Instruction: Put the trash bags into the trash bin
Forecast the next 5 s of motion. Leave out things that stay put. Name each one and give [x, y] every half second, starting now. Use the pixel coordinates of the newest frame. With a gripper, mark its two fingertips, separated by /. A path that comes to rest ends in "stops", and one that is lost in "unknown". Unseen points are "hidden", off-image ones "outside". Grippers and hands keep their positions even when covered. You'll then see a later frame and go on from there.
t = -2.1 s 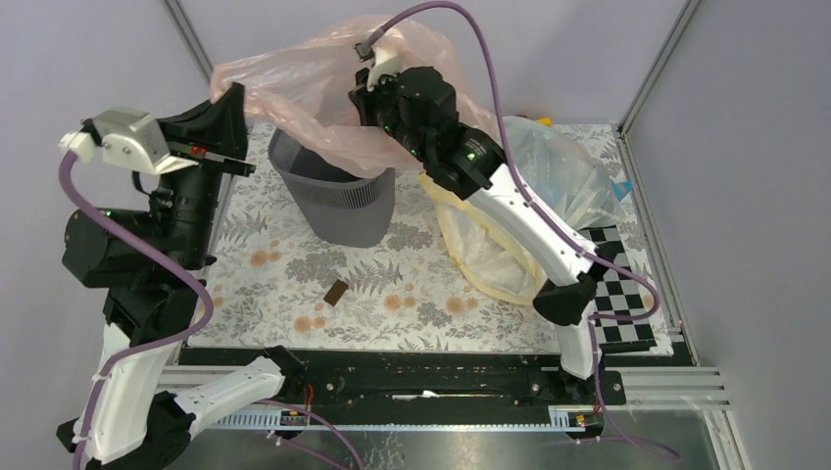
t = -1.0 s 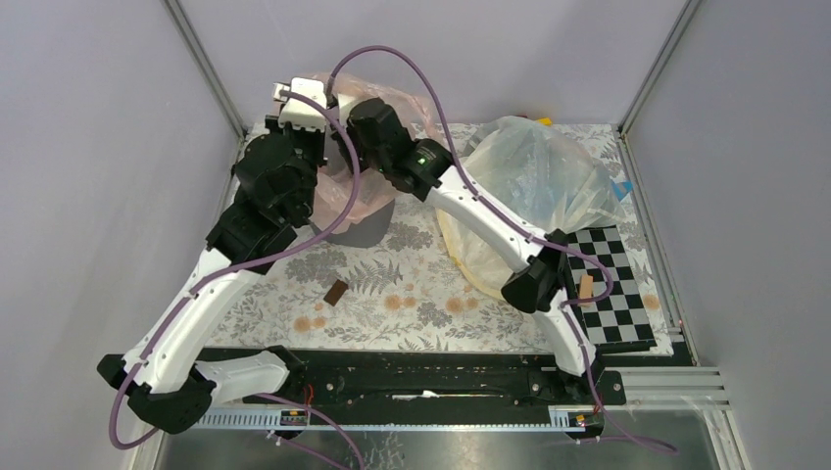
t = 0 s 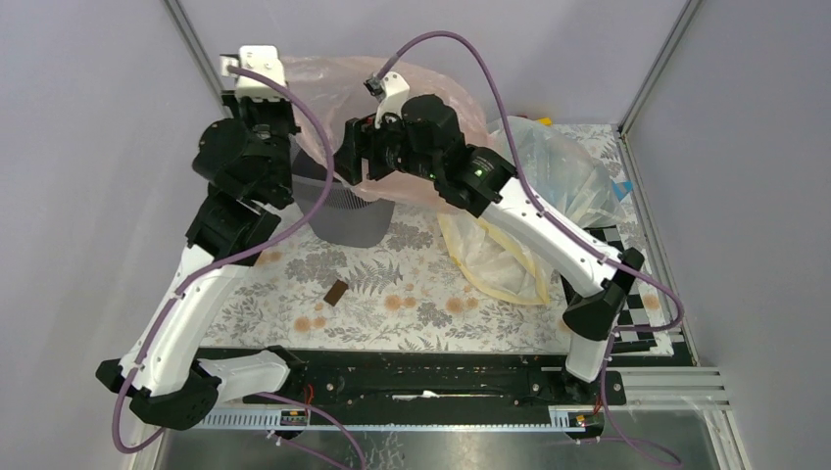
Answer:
pink trash bag: [379, 127] [325, 119] [316, 121] [298, 109] [296, 117] [304, 114] [305, 118] [306, 120] [339, 123] [348, 128] [351, 133]
robot's left gripper: [266, 76]/[266, 76] [195, 38]/[195, 38] [208, 38]/[208, 38] [188, 8]/[188, 8] [229, 47]/[229, 47] [229, 42]/[229, 42] [234, 47]/[234, 47] [231, 52]/[231, 52] [273, 62]/[273, 62] [258, 81]/[258, 81] [280, 123]/[280, 123]
robot's right gripper: [329, 162]/[354, 150] [321, 129]/[341, 116] [305, 126]/[308, 124] [297, 89]/[297, 89] [321, 119]/[321, 119] [365, 77]/[369, 76] [369, 133]/[405, 122] [387, 143]/[387, 143] [435, 111]/[435, 111] [441, 108]/[441, 108] [420, 121]/[422, 120]

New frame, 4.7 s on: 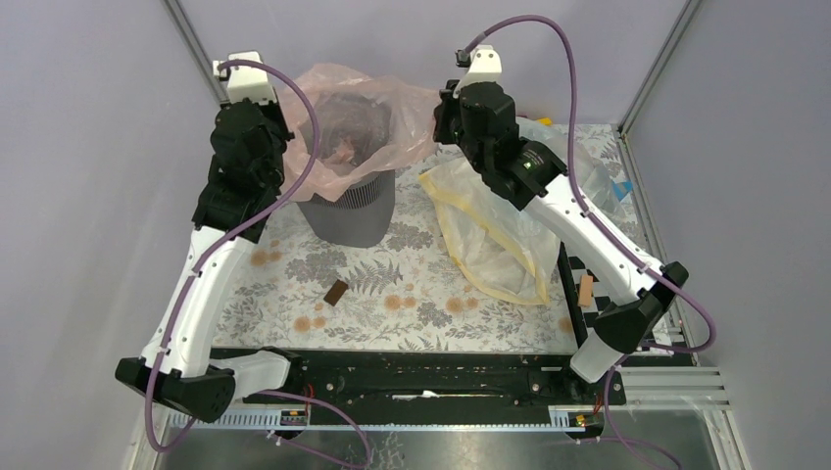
pink trash bag: [352, 130] [349, 136] [348, 139] [350, 139] [370, 150] [403, 158] [423, 161] [432, 166] [438, 171] stops
grey slotted trash bin: [343, 173] [343, 173] [343, 173] [349, 177] [383, 193] [435, 208] [457, 210] stops
clear trash bag with yellow rim: [526, 208] [526, 208] [526, 208] [526, 208] [531, 208] [541, 206] stops
robot's left gripper: [266, 103]/[266, 103] [285, 138]/[285, 138] [295, 139]/[295, 139] [286, 122]/[286, 122] [295, 123]/[295, 123] [305, 127]/[305, 127] [323, 131]/[323, 131] [338, 142]/[338, 142] [348, 171]/[348, 171] stops
robot's right gripper: [438, 110]/[438, 110] [395, 133]/[419, 130] [384, 143]/[401, 147] [400, 144]/[400, 144] [436, 155]/[436, 155] [475, 160]/[486, 161] [502, 163]/[510, 163] [541, 169]/[541, 169] [555, 191]/[582, 190] [544, 198]/[594, 197] [500, 186]/[537, 162]

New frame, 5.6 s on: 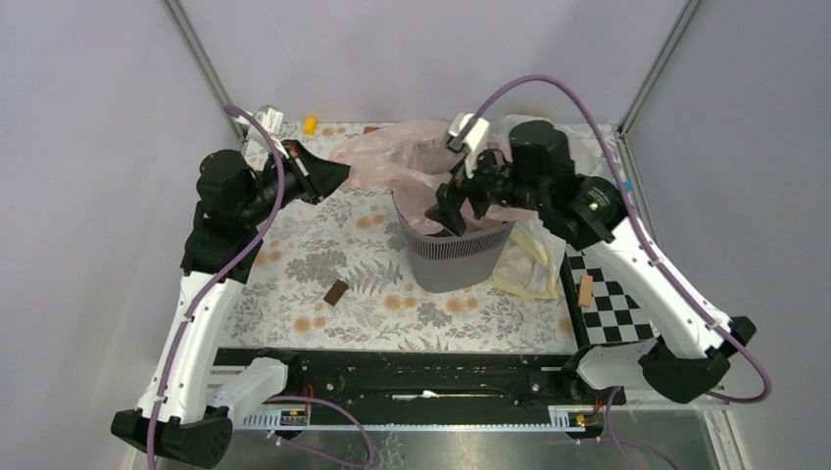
pink trash bag: [439, 174] [436, 177] [433, 180] [430, 182] [426, 181] [427, 183] [433, 187] [441, 190] [449, 191] stops
robot's left gripper: [352, 166]/[352, 166] [355, 168]/[355, 168] [354, 171]/[354, 171] [351, 171]/[351, 171] [347, 168]/[347, 168] [343, 164]/[343, 164] [330, 184]/[330, 184] [341, 221]/[341, 221] [352, 229]/[352, 229] [362, 239]/[362, 239] [369, 229]/[371, 229]
robot's right gripper: [427, 212]/[449, 174] [433, 214]/[456, 185] [446, 202]/[479, 171] [503, 187]/[534, 178] [490, 198]/[518, 192] [523, 174]/[523, 174] [561, 185]/[566, 185] [540, 211]/[577, 208] [545, 223]/[575, 226] [539, 237]/[557, 242] [531, 233]/[549, 238]

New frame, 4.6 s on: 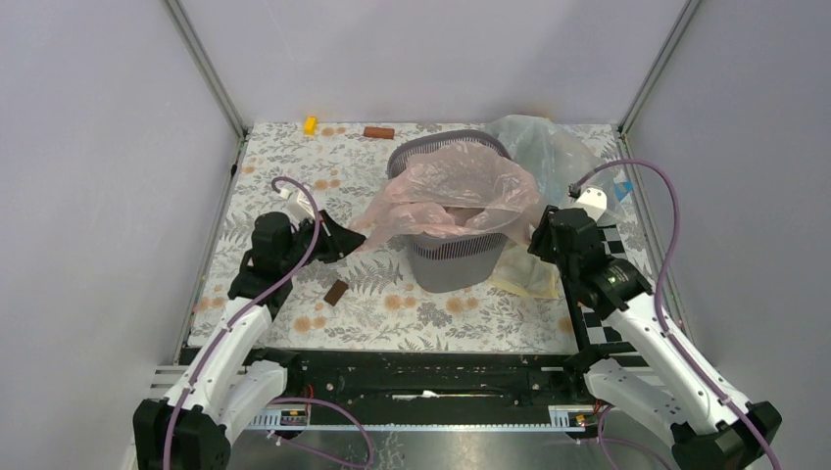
pink trash bag: [449, 196] [451, 196] [449, 200] [447, 196] [444, 195] [439, 197] [437, 201] [439, 194] [443, 185] stops
robot's left gripper: [364, 237]/[365, 236] [371, 230]/[372, 230] [358, 234]/[358, 234] [338, 213]/[352, 210] [327, 193]/[353, 192] [332, 194]/[353, 194] [341, 195]/[345, 195] [348, 199]/[348, 199] [355, 195]/[355, 195] [360, 194]/[360, 194] [379, 202]/[379, 202]
robot's right gripper: [535, 234]/[554, 239] [531, 232]/[550, 237] [533, 224]/[551, 230] [537, 212]/[568, 219] [523, 197]/[560, 188] [463, 205]/[484, 173] [462, 197]/[471, 181] [454, 152]/[454, 152] [453, 124]/[453, 124] [445, 113]/[445, 113] [464, 123]/[472, 121]

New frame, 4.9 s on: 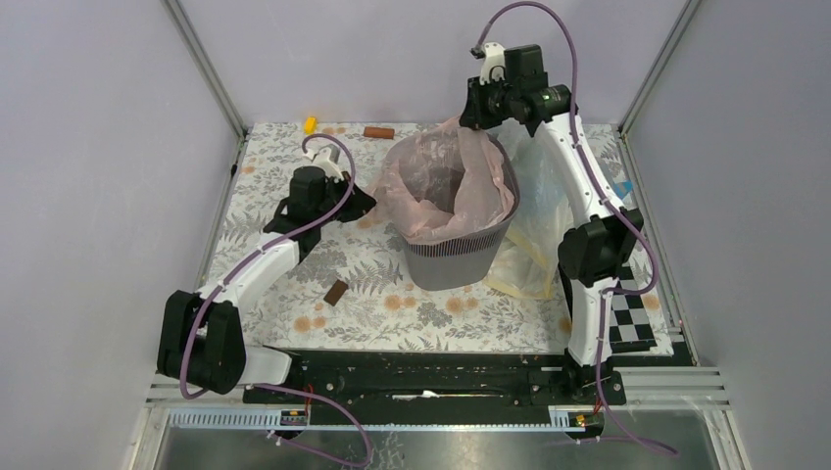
robot's left gripper: [375, 200]/[375, 200] [381, 200]/[381, 200] [382, 200]/[382, 200] [383, 202]/[383, 202] [387, 207]/[387, 207] [401, 210]/[401, 210] [398, 207]/[399, 206] [388, 202]/[388, 202] [384, 222]/[384, 222] [375, 223]/[381, 221] [361, 236]/[375, 230]
robot's right gripper: [461, 123]/[465, 121] [478, 113]/[502, 109] [496, 151]/[515, 149] [508, 155]/[508, 155] [523, 152]/[523, 152] [523, 196]/[523, 196] [513, 219]/[513, 219] [513, 224]/[513, 224] [522, 233]/[522, 233] [509, 238]/[521, 239] [530, 233]/[544, 243]

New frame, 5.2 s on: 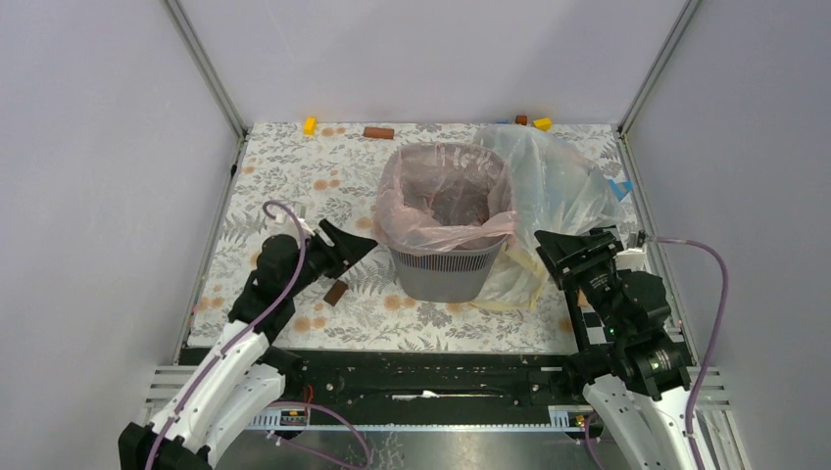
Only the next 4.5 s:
pink trash bag: [445, 197] [445, 197] [445, 197] [445, 197] [445, 197] [445, 201] [445, 205] [447, 207] [449, 208] [428, 200]
grey slotted trash bin: [445, 222] [445, 222] [445, 222] [445, 222] [445, 222] [445, 222] [445, 222] [445, 222] [445, 222] [426, 214]
robot's left gripper: [365, 250]/[375, 240] [365, 255]/[364, 235] [376, 251]/[375, 231] [379, 243]/[377, 226] [382, 230]/[382, 230] [379, 232]/[379, 232] [373, 239]/[373, 239] [371, 246]/[372, 243] [341, 240]/[353, 227] [336, 248]/[353, 238]
robot's right gripper: [536, 230]/[538, 245] [521, 235]/[512, 256] [513, 235]/[509, 244] [508, 238]/[508, 238] [505, 246]/[505, 246] [495, 267]/[495, 267] [496, 271]/[496, 271] [512, 262]/[517, 269] [517, 247]/[535, 253] [477, 258]/[492, 260]

